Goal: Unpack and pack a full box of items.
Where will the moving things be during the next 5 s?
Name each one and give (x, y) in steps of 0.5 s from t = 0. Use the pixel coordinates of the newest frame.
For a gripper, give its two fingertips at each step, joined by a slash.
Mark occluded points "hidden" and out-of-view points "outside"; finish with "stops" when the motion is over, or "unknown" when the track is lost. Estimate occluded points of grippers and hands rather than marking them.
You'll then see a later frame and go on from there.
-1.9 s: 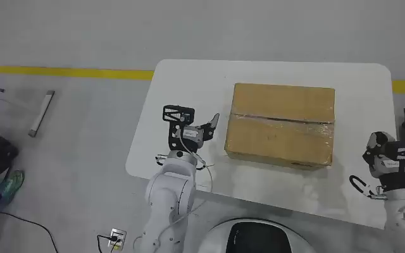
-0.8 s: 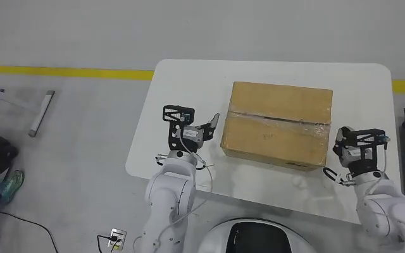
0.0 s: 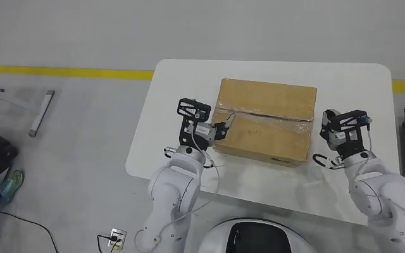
clear packing tape strip: (264, 118) (264, 118) (264, 118) (264, 118) (264, 118) (264, 118) (263, 118) (262, 117) (260, 116) (248, 109) (213, 92)
robot's left gripper: (191, 102)/(237, 117) (249, 106)/(282, 143) (253, 107)/(285, 145) (268, 104)/(293, 143) (272, 104)/(291, 134) (276, 107)/(283, 116) (278, 107)/(301, 145) (281, 101)/(299, 137) (282, 99)/(293, 118) (279, 97)/(280, 98) (221, 64)/(222, 65)
robot's right gripper: (323, 112)/(323, 112) (366, 124)/(367, 123) (380, 129)/(380, 129) (378, 132)/(378, 132) (378, 133)/(378, 133) (377, 133)/(377, 133) (379, 133)/(379, 133) (382, 132)/(383, 131) (381, 131)/(381, 131) (383, 125)/(384, 125) (357, 110)/(357, 109)

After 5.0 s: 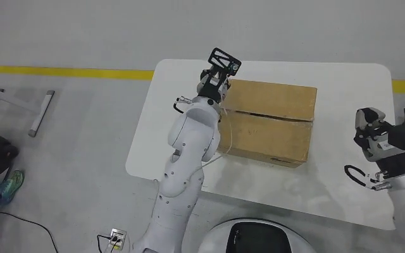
brown cardboard box: (263, 122) (263, 122) (263, 122) (263, 122) (263, 122) (263, 122) (264, 124) (272, 132) (276, 123) stops
clear packing tape strip: (213, 92) (189, 90) (174, 92) (190, 91) (201, 110) (203, 114) stops
robot's left gripper: (221, 64)/(222, 65) (169, 59)/(169, 59) (125, 66)/(163, 72) (147, 64)/(191, 80) (249, 91)/(277, 127) (244, 80)/(267, 112) (264, 95)/(265, 98) (267, 87)/(279, 103) (270, 43)/(294, 82) (267, 49)/(290, 84) (240, 60)/(275, 93)
robot's right gripper: (357, 110)/(357, 109) (324, 112)/(324, 112) (310, 120)/(310, 120) (335, 114)/(336, 114) (367, 122)/(367, 122) (374, 125)/(375, 125) (372, 124)/(372, 124) (377, 125)/(378, 125) (385, 126)/(386, 126) (382, 130)/(382, 130) (345, 123)/(346, 123)

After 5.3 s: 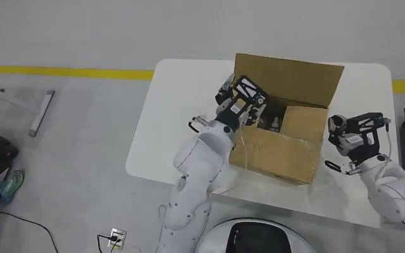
brown cardboard box: (277, 121) (273, 120) (269, 119) (267, 118) (267, 118) (268, 120) (269, 120) (268, 116) (267, 113) (267, 114) (267, 121)
small white spray bottle: (274, 134) (271, 134) (268, 133) (266, 133) (266, 133) (266, 135) (266, 135) (267, 131) stops
robot's left gripper: (227, 76)/(265, 108) (229, 86)/(267, 120) (223, 85)/(263, 116) (218, 82)/(260, 113) (218, 82)/(260, 113) (218, 82)/(260, 113) (218, 82)/(260, 113) (218, 81)/(260, 112) (225, 90)/(258, 126) (243, 103)/(269, 147) (232, 104)/(260, 148)
robot's right gripper: (328, 119)/(328, 119) (313, 112)/(314, 112) (340, 129)/(340, 129) (335, 138)/(335, 137) (306, 140)/(317, 129) (303, 147)/(308, 141) (307, 164)/(307, 162) (318, 149)/(318, 149) (316, 158)/(325, 144) (337, 139)/(350, 121) (304, 169)/(304, 169)

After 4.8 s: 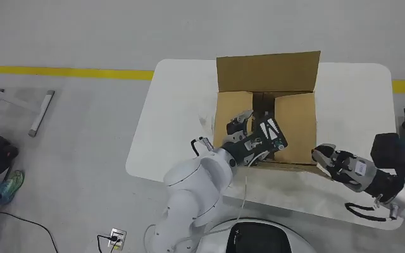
brown cardboard box: (267, 114) (267, 127) (267, 127) (267, 127) (265, 127) (265, 127) (264, 127) (264, 127) (264, 127) (264, 127) (270, 127)
robot's left gripper: (243, 108)/(268, 154) (230, 99)/(259, 141) (233, 106)/(255, 141) (213, 90)/(239, 123) (174, 78)/(204, 111) (165, 89)/(191, 118) (173, 66)/(213, 97) (259, 101)/(299, 134) (260, 121)/(298, 138) (268, 131)/(304, 144) (287, 121)/(327, 138)
robot's right gripper: (310, 152)/(310, 151) (302, 182)/(302, 182) (346, 134)/(346, 133) (312, 135)/(312, 135) (304, 137)/(305, 137) (305, 138)/(306, 138) (343, 121)/(343, 120) (351, 130)/(351, 130) (331, 141)/(331, 141) (315, 145)/(316, 145) (342, 131)/(363, 126)

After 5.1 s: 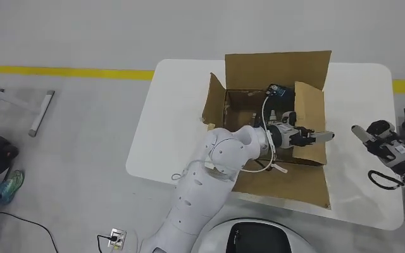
brown cardboard box: (271, 126) (275, 127) (277, 127) (277, 127) (276, 128) (275, 128) (275, 128) (275, 128) (276, 128) (280, 127) (284, 127)
clear plastic bottle with label: (246, 134) (246, 134) (246, 134) hidden hidden (246, 135) (245, 135) (245, 134) (240, 127) (229, 111) (213, 100)
robot's left gripper: (294, 119)/(336, 139) (330, 131)/(373, 171) (330, 137)/(370, 178) (312, 120)/(353, 158) (235, 111)/(265, 140) (238, 118)/(268, 146) (234, 129)/(268, 148) (237, 133)/(263, 146) (244, 134)/(257, 141) (245, 118)/(262, 126) (196, 98)/(216, 103)
robot's right gripper: (352, 129)/(374, 124) outside/(404, 125) (379, 124)/(384, 127) (362, 128)/(362, 128) (360, 130)/(360, 130) (359, 131)/(359, 131) (361, 131)/(361, 131) (360, 130)/(361, 130) (360, 130)/(360, 130) (366, 127)/(367, 127) (377, 126)/(377, 126)

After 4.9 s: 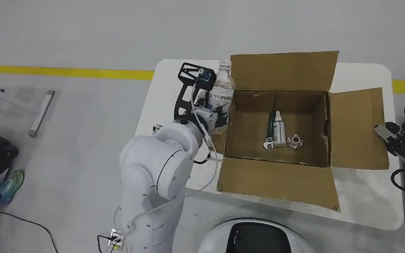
clear plastic bottle with label: (221, 97) (182, 109) (191, 134) (198, 139) (198, 137) hidden hidden hidden hidden hidden (196, 137)
robot's left gripper: (208, 99)/(228, 105) (173, 112)/(190, 114) (182, 136)/(197, 138) (186, 136)/(211, 141) (177, 104)/(222, 115) (207, 87)/(258, 110) (184, 97)/(227, 110) (176, 106)/(217, 114) (178, 98)/(223, 107) (168, 96)/(213, 104) (168, 96)/(213, 104)
robot's right gripper: (375, 125)/(375, 125) (378, 127)/(378, 127) (376, 129)/(376, 129) (375, 129)/(375, 129) (374, 129)/(374, 129) (375, 131)/(375, 131) (374, 134)/(374, 134) (371, 135)/(371, 135) outside (323, 131)/(357, 119) (294, 130)/(333, 116)

